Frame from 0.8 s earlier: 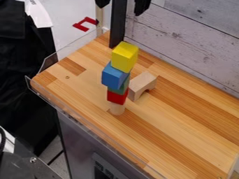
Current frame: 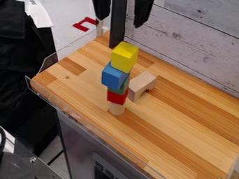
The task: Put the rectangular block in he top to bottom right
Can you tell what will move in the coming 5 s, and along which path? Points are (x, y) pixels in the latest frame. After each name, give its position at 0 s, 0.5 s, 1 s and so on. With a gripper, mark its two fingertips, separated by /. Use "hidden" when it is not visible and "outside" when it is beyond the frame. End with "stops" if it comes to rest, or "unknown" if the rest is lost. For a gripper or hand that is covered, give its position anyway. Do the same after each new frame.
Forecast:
yellow block: (125, 57) (125, 57) (125, 57) (125, 57) (124, 57) (129, 47) (150, 36) (181, 64) (190, 90) (193, 103) (193, 111)
black robot gripper: (102, 19)/(137, 27) (99, 31)/(134, 40) (98, 42)/(133, 51) (101, 50)/(136, 60) (105, 58)/(135, 66) (113, 50)/(139, 56) (135, 38)/(161, 47) (165, 65)/(191, 76) (176, 91)/(200, 102) (180, 99)/(205, 110) (182, 98)/(210, 111)

